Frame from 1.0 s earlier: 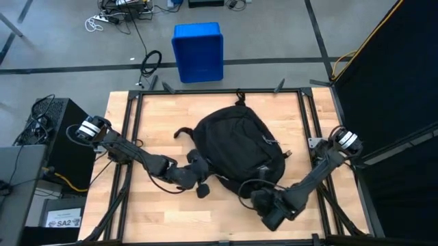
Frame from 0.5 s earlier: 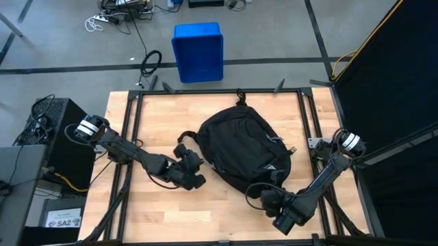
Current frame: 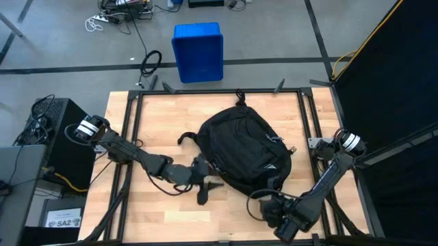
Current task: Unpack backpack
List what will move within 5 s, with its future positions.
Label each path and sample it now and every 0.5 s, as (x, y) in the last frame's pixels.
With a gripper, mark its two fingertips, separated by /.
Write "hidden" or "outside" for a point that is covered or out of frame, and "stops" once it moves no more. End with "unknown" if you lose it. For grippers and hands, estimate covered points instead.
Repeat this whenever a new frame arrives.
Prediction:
robot's left gripper: (223, 174)/(224, 182) (218, 160)/(218, 162) (175, 129)/(175, 129) (176, 136)/(176, 136) (176, 128)/(176, 128) stops
robot's right gripper: (260, 199)/(260, 190) (250, 202)/(250, 201) (280, 149)/(280, 149) (283, 149)/(283, 149) (278, 135)/(278, 135) (280, 117)/(280, 117) (277, 117)/(277, 117) stops

